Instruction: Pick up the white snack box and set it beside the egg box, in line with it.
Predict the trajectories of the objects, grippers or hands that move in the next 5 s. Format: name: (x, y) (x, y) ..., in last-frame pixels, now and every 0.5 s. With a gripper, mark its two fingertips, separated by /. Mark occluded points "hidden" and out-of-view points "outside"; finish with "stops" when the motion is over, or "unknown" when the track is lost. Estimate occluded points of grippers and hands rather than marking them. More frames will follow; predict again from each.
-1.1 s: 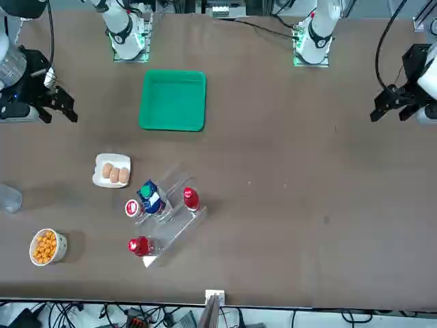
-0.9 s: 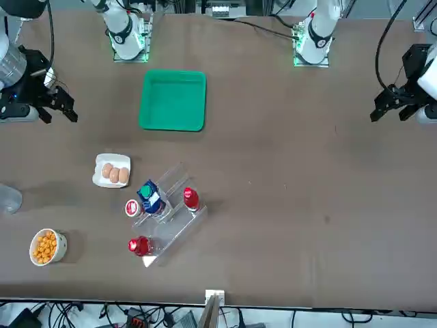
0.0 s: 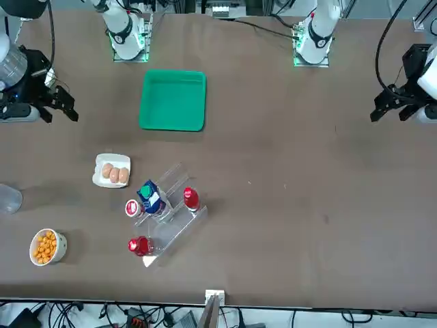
white snack box: (41, 74) (41, 74) (41, 74) (41, 74) (41, 74) (41, 74) (41, 74) (41, 74) (34, 78) (19, 80) (30, 118)
left gripper: (76, 120)/(50, 122) (77, 118)/(51, 119) (66, 92)/(45, 92) (49, 79)/(36, 79) (47, 82)/(36, 80) (53, 86)/(42, 77) (57, 90)/(45, 77) (56, 90)/(45, 78) (47, 89)/(37, 79) (33, 88)/(22, 79) (47, 125)/(36, 113)

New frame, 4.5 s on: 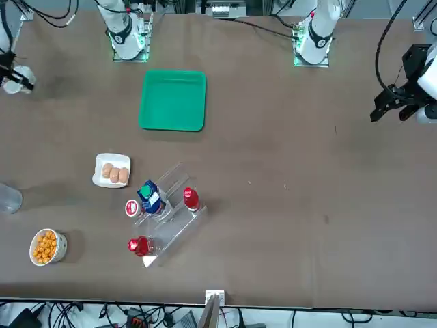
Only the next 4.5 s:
white snack box: (19, 80) (30, 118) (47, 149) (63, 163) (68, 165) stops
left gripper: (33, 88)/(22, 79) (47, 125)/(36, 113) (64, 154)/(54, 140) (79, 169)/(71, 153) (84, 172)/(76, 155) (84, 172)/(76, 154) (77, 164)/(68, 156) (76, 142)/(60, 141) (74, 121)/(51, 125) (74, 110)/(46, 118)

